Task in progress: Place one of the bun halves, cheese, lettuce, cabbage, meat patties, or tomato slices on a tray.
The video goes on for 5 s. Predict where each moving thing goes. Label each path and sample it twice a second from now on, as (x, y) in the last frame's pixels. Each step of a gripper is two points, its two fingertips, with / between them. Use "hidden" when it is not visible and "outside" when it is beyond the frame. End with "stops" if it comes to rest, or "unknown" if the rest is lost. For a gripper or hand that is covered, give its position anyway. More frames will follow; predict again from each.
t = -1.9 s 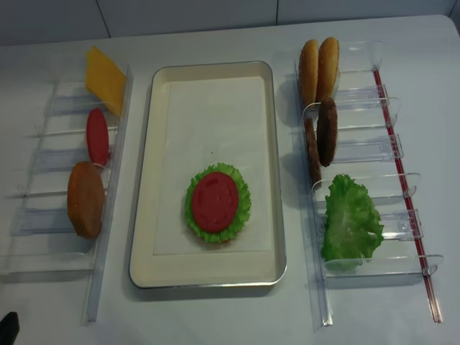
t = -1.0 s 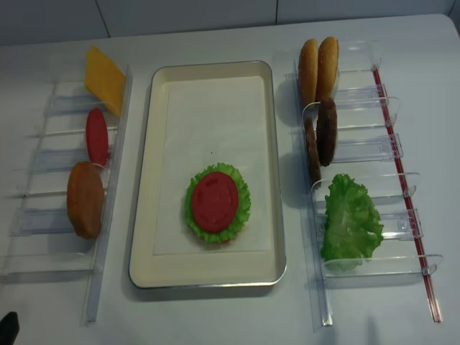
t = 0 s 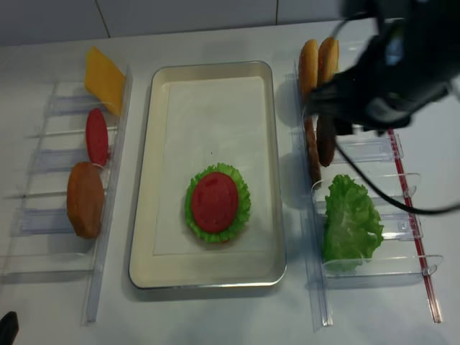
brown meat patty: (313, 152) (313, 152) (313, 152) (313, 152) (290, 145) (231, 164) (202, 169) (207, 168) (200, 181) (205, 192) (213, 187)
right gripper: (342, 134)/(368, 132) (301, 143)/(327, 141) (298, 151)/(319, 148) (306, 151)/(317, 150) (287, 138)/(295, 140) (229, 151)/(236, 157) (200, 157)/(206, 164) (207, 155)/(212, 162) (202, 167)/(206, 174) (208, 177)/(211, 184) (217, 173)/(221, 180)

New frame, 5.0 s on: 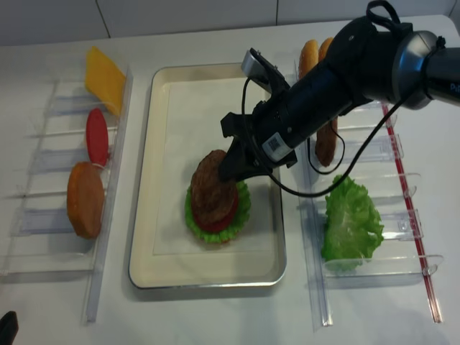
brown meat patty: (213, 187) (216, 190) (213, 193) (210, 195) (210, 197) (212, 198) stops
right gripper: (218, 172)/(221, 180) (223, 177)/(227, 184) (220, 180)/(223, 186) (217, 182)/(220, 189) (218, 185)/(221, 191) (222, 188)/(235, 195) (230, 178)/(249, 188) (252, 158)/(276, 161) outside outside outside

